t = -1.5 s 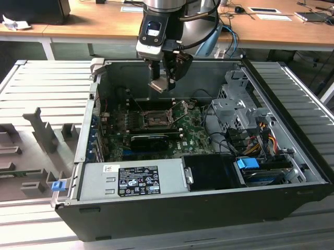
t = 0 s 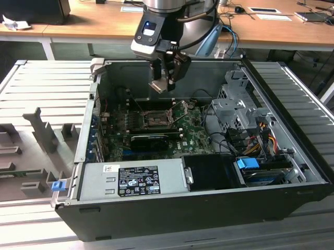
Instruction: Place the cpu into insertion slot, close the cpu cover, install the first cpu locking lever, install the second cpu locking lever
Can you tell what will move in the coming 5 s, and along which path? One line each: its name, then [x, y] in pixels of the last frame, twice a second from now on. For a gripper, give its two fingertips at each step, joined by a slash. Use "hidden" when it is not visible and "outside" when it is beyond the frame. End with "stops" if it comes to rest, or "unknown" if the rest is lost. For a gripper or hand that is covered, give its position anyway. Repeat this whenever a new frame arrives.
square silver CPU: [160, 85] [161, 85] [161, 86] [161, 87] [161, 88] [160, 89] [160, 90] [159, 90] [159, 91] stops
gripper: [171, 96]/[159, 87] [171, 97]/[160, 87] [171, 98]/[160, 88] [171, 98]/[160, 89] [171, 99]/[160, 89] [171, 101]/[161, 90] [169, 102]/[161, 91] [168, 103]/[160, 92] [168, 103]/[160, 92] stops

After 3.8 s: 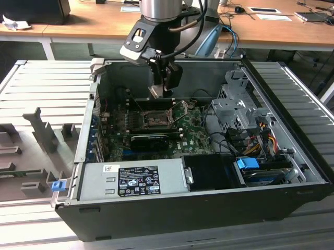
square silver CPU: [159, 91] [159, 92] [158, 93] [158, 94] [158, 95] [158, 97] [158, 98] [158, 99] [158, 101] stops
gripper: [168, 103]/[160, 92] [168, 104]/[161, 93] [168, 105]/[162, 94] [167, 107]/[162, 95] [167, 109]/[162, 97] [167, 110]/[162, 99] [167, 112]/[162, 100] [166, 113]/[162, 101] stops

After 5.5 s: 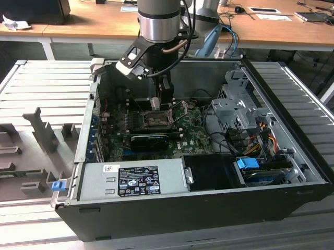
square silver CPU: [158, 103] [158, 104] [158, 105] [158, 107] [157, 109] [157, 111] [157, 114] stops
gripper: [166, 116]/[162, 104] [166, 117]/[162, 105] [166, 118]/[162, 107] [165, 121]/[162, 109] [165, 122]/[162, 110] [165, 125]/[162, 113] [165, 127]/[162, 115] [164, 126]/[161, 115] [163, 125]/[160, 114] [163, 126]/[160, 115] [162, 127]/[160, 116]

